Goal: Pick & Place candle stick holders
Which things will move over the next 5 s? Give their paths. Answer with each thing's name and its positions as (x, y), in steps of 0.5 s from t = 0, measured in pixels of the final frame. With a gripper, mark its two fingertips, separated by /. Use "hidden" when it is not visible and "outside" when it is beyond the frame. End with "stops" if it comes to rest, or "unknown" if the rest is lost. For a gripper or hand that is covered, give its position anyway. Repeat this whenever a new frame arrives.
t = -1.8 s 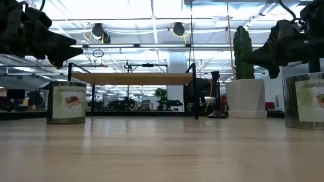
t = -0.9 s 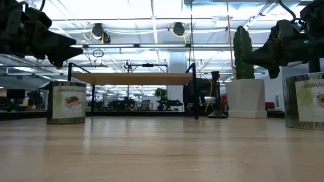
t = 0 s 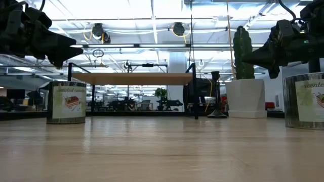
robot's left gripper: (83, 50)/(75, 42) (82, 50)/(75, 42) (83, 50)/(75, 42) (84, 47)/(77, 39) (82, 34)/(73, 30) (77, 40)/(69, 31) (92, 40)/(92, 26) (64, 58)/(72, 45) (53, 67)/(61, 58) (51, 71)/(62, 64) (50, 79)/(62, 75)

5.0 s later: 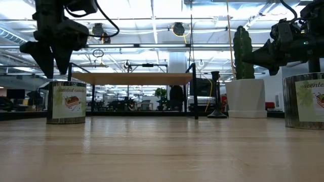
glass scented candle jar: (67, 103) (67, 103) (66, 103) (65, 103) (62, 102) (61, 98) (77, 80) (103, 46) (117, 29) (115, 39) (111, 56)
robot's left gripper: (50, 79)/(62, 75) (44, 85)/(57, 82) (36, 86)/(53, 86) (37, 89)/(57, 89) (44, 93)/(49, 93) (46, 93)/(47, 93) (65, 75)/(65, 75) (102, 36)/(102, 36) (104, 26)/(104, 26) (104, 37)/(104, 37) (102, 52)/(102, 52)

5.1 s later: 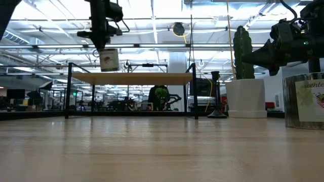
robot's left gripper: (101, 55)/(101, 55) (99, 61)/(99, 61) (100, 60)/(100, 60) (101, 60)/(101, 60) (100, 58)/(100, 58) (102, 58)/(102, 58) (106, 53)/(106, 53) (101, 53)/(101, 53) (97, 59)/(97, 59) stops

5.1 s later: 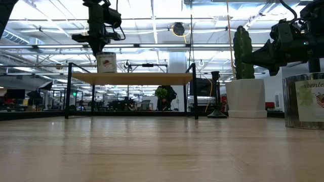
robot's left gripper: (96, 59)/(97, 59) (96, 59)/(97, 59) (94, 59)/(99, 59) (91, 43)/(97, 42) (91, 4)/outside outside outside outside outside outside outside

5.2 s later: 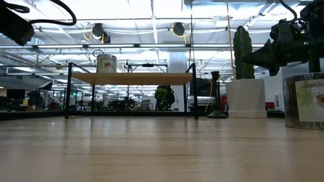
glass scented candle jar: hidden hidden hidden hidden hidden hidden hidden (115, 32) (122, 45) (129, 58) (129, 61)
robot's left gripper: outside outside outside outside outside outside (63, 27)/(63, 27) (106, 31)/(106, 31) (127, 40)/(127, 40) (124, 54)/(124, 54) (121, 56)/(121, 56)

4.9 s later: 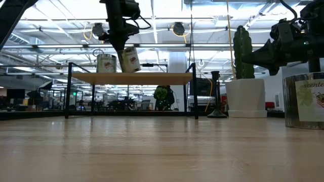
robot's left gripper: (121, 56)/(121, 56) (119, 57)/(119, 57) (122, 61)/(122, 61) (123, 61)/(123, 61) (122, 62)/(123, 62) (126, 52)/(127, 52) (144, 35)/(146, 34) (155, 54)/(157, 54) (150, 61)/(152, 61) (146, 67)/(148, 67) (140, 68)/(142, 68)

